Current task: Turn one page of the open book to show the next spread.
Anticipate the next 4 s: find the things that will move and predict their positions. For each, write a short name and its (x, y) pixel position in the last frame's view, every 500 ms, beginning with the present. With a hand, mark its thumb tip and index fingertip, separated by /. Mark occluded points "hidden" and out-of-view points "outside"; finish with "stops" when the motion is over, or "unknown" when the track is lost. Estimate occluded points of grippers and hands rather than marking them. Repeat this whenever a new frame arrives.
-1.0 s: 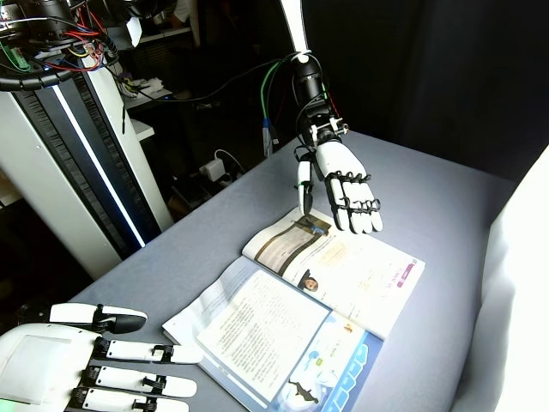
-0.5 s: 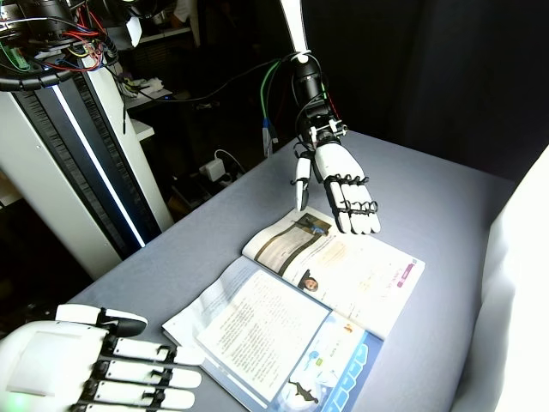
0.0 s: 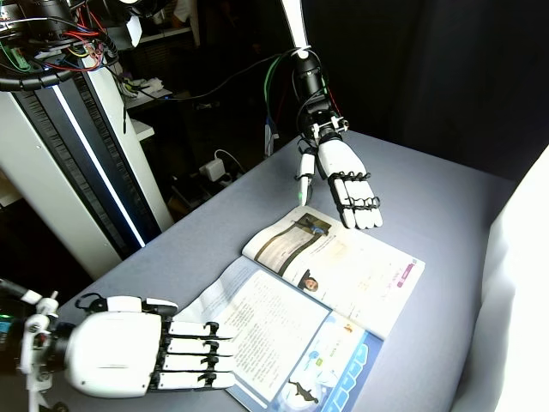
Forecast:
printed book page: (274, 340) (276, 336) (311, 314) (341, 273) (335, 259) (332, 267) stops
left robot hand: (178, 308)/(237, 331) (184, 312)/(239, 336) (220, 282)/(276, 299) (264, 213)/(312, 209) (228, 149)/(280, 124) (220, 175)/(272, 159) (186, 222)/(249, 223) (154, 263)/(212, 274) (135, 276)/(180, 281)
right robot hand: (303, 205)/(350, 227) (304, 204)/(350, 224) (303, 204)/(347, 226) (302, 208)/(342, 230) (314, 206)/(345, 225) (319, 192)/(363, 205) (319, 182)/(372, 187) (306, 179)/(366, 178) (299, 175)/(365, 172)

